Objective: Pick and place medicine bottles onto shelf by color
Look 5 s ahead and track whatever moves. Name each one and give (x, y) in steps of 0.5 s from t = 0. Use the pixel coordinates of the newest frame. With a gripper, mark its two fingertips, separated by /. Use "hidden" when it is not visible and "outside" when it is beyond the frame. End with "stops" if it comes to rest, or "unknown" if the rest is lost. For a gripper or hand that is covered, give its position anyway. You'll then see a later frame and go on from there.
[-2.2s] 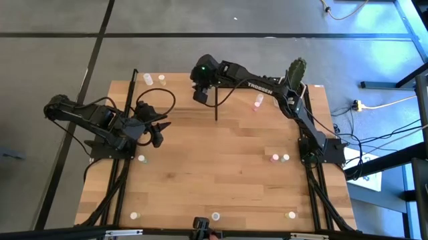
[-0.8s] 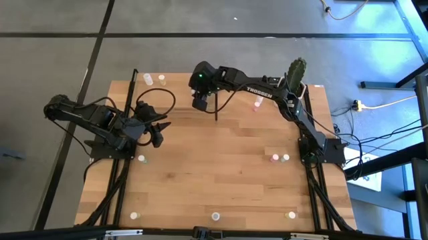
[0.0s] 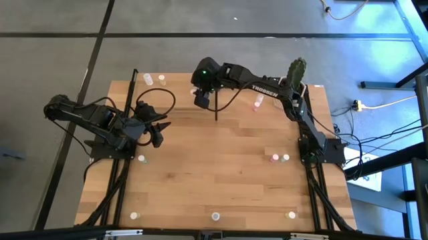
robot's left gripper: (167, 117)/(171, 123) (168, 116)/(171, 122) (177, 115)/(177, 116) (190, 106)/(190, 106) (194, 102)/(194, 102) (193, 97)/(193, 97) (191, 94)/(191, 94) (193, 97)/(193, 97) (193, 97)/(193, 97) (191, 91)/(191, 91) (192, 93)/(192, 93)
robot's right gripper: (194, 93)/(196, 86) (197, 96)/(197, 94) (204, 100)/(205, 99) (215, 100)/(215, 99) stops

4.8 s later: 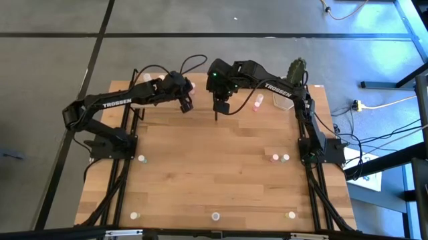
robot's left gripper: (190, 90)/(190, 90) (193, 95)/(193, 95) (193, 94)/(193, 94) (191, 91)/(191, 91) (191, 88)/(191, 88) (192, 87)/(192, 87) (192, 85)/(192, 85) (181, 92)/(181, 92) (170, 126)/(170, 126) (151, 152)/(151, 152) (141, 156)/(141, 156)
robot's right gripper: (215, 97)/(215, 96) (215, 97)/(215, 96) (213, 96)/(213, 95) (213, 96)/(213, 95) (213, 95)/(213, 95) (213, 95)/(213, 95) (213, 95)/(213, 95) (222, 89)/(222, 89) (231, 108)/(231, 108) (229, 126)/(229, 126) (226, 128)/(226, 127)

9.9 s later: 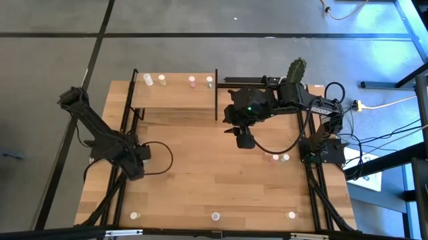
green bottle with white cap: (142, 159) hidden hidden hidden hidden hidden hidden hidden hidden hidden (168, 160)
robot's left gripper: (142, 156)/(143, 164) (141, 155)/(143, 163) (143, 164)/(148, 169) (142, 171)/(150, 171) (139, 173)/(147, 173) (141, 172)/(150, 171) (144, 168)/(152, 168) (144, 167)/(151, 168) (147, 168)/(150, 169) (158, 168)/(160, 170) (171, 161)/(172, 164)

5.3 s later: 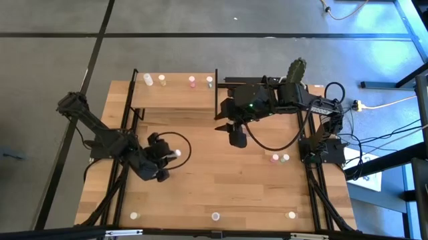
robot's left gripper: (176, 155)/(176, 157) (179, 148)/(180, 151) stops
robot's right gripper: (215, 129)/(215, 119) (206, 140)/(203, 131) (191, 145)/(187, 137) (184, 148)/(179, 141) (183, 149)/(178, 142) stops

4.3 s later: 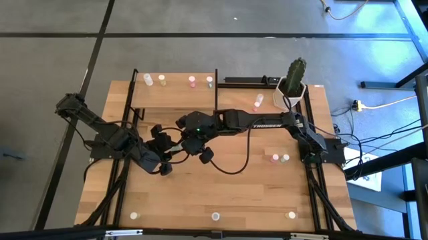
green bottle with white cap: (177, 147) (177, 148) (177, 148) (177, 148) (181, 145) (192, 135) (205, 112) hidden hidden hidden hidden
robot's left gripper: (180, 145)/(181, 150) (180, 145)/(181, 151) (180, 146)/(181, 150) (177, 145)/(179, 152) (170, 147)/(171, 153) (169, 145)/(171, 151) (169, 140)/(172, 146) (170, 131)/(174, 137) stops
robot's right gripper: (181, 150)/(178, 145) (181, 150)/(178, 145) (181, 150)/(178, 145) (182, 150)/(178, 145) (185, 148)/(182, 142) (191, 137)/(190, 131) (204, 115)/(206, 109) (213, 97)/(216, 92) stops

